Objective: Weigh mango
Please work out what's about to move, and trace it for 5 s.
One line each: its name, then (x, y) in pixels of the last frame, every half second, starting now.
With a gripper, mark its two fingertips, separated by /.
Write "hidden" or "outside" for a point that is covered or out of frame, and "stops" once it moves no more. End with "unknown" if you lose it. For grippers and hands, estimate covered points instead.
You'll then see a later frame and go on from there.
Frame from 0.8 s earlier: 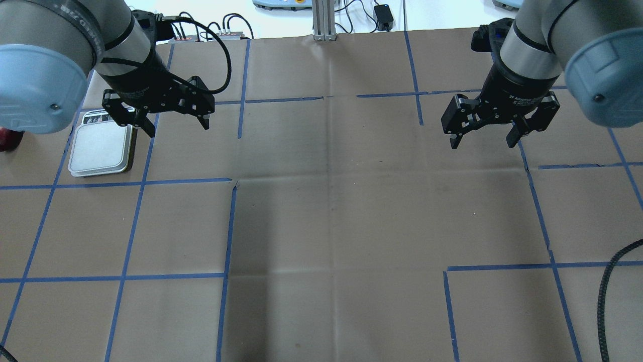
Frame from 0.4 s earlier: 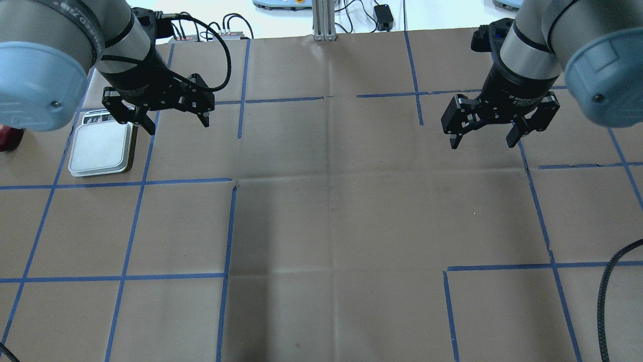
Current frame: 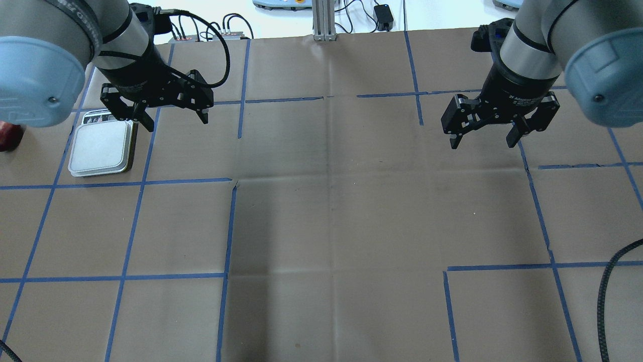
red mango: (6, 133) (6, 133) (6, 133) (6, 133) (6, 133) (6, 133) (5, 132) (3, 128) (0, 107) (55, 118) (91, 130)
robot's left gripper: (155, 128)/(204, 121) (126, 120)/(174, 111) (28, 110)/(74, 102) outside outside outside/(4, 130) outside/(21, 140) outside/(15, 140) outside/(6, 120) (43, 126)/(64, 121) (97, 146)/(118, 141)

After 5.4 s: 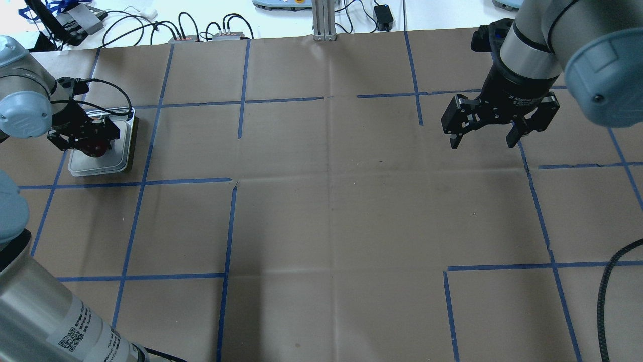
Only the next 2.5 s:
robot's left gripper: (92, 154)/(113, 149) (78, 150)/(106, 144) (49, 130)/(89, 122) (87, 122)/(133, 111) (143, 127)/(192, 115) (153, 129)/(202, 118)

